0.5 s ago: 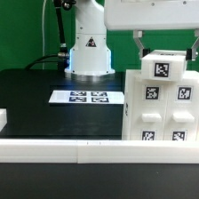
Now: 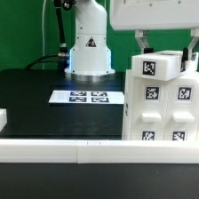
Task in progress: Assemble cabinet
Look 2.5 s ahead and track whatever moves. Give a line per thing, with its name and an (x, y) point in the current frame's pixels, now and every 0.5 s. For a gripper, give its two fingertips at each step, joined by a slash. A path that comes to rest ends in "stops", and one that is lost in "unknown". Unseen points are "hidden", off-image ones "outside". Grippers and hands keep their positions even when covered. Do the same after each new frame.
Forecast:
white cabinet top with markers: (165, 65) (165, 65) (167, 64) (169, 63) (162, 64) (162, 64)
white cabinet body with two doors: (163, 109) (163, 109) (162, 109) (162, 109) (158, 110) (158, 110)
gripper: (151, 58)/(184, 59) (154, 58)/(181, 60) (162, 58)/(174, 60) (170, 56)/(171, 58) (171, 57)/(173, 60) (172, 58)/(175, 61)

